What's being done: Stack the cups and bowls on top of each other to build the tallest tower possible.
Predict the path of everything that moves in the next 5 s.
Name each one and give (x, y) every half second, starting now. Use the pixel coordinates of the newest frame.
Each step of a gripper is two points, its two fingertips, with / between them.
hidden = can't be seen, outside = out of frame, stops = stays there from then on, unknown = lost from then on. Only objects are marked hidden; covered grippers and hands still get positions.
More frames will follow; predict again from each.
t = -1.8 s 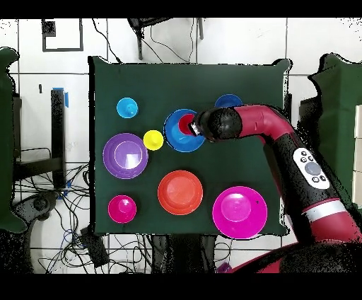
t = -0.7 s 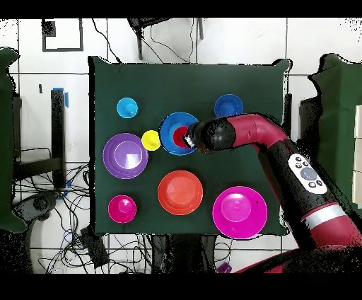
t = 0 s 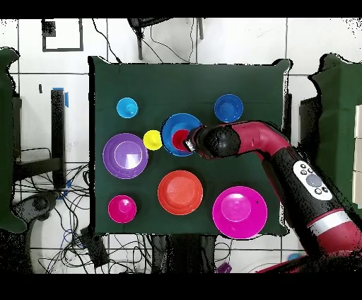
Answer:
small red cup: (182, 140) (180, 136) (180, 136) (180, 135) (179, 132) (178, 132) (177, 132) (176, 133) (178, 133) stops
gripper: (189, 137)/(189, 137) (188, 133)/(188, 133) (186, 132)/(186, 132) (186, 131)/(186, 131) (186, 127)/(186, 127) (184, 127)/(184, 127) (184, 126)/(184, 126) (182, 126)/(182, 126) (174, 130)/(182, 123) (176, 129)/(184, 121) (182, 125)/(190, 117)

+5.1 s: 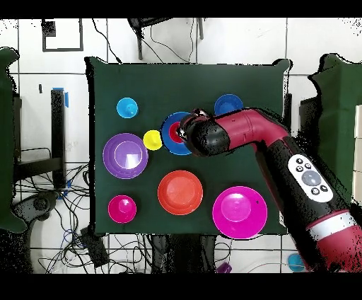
gripper: (183, 124)/(191, 116) (191, 120)/(201, 111) (203, 116)/(214, 108) (209, 105)/(219, 98) (219, 100)/(229, 93) (226, 93)/(237, 85) (220, 88)/(230, 81) (212, 88)/(221, 80) (209, 86)/(218, 78) (214, 86)/(223, 79) (216, 88)/(225, 80)

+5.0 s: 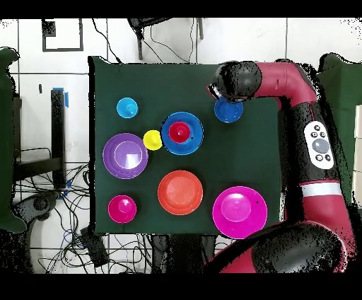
gripper: (215, 88)/(225, 81) (213, 92)/(222, 85) (211, 98)/(219, 91) (211, 98)/(220, 91) (214, 101)/(223, 94) (217, 103)/(225, 96) (219, 106)/(228, 100) (219, 109)/(227, 102) (216, 111)/(225, 104) stops

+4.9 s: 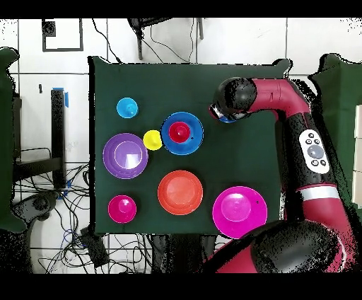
gripper: (216, 112)/(224, 105) (216, 113)/(224, 106) (215, 113)/(223, 106) (217, 114)/(225, 107) (215, 117)/(223, 110) (213, 120)/(221, 113) (213, 121)/(220, 114) (213, 120)/(221, 114) (210, 124)/(218, 117) stops

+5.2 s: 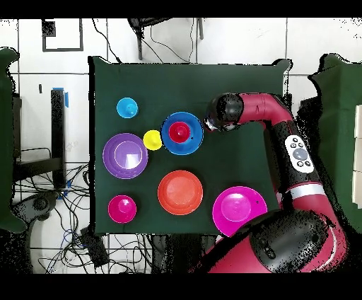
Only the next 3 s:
gripper: (209, 125)/(216, 119) (209, 125)/(216, 119) (210, 125)/(217, 118) (213, 122)/(220, 115) stops

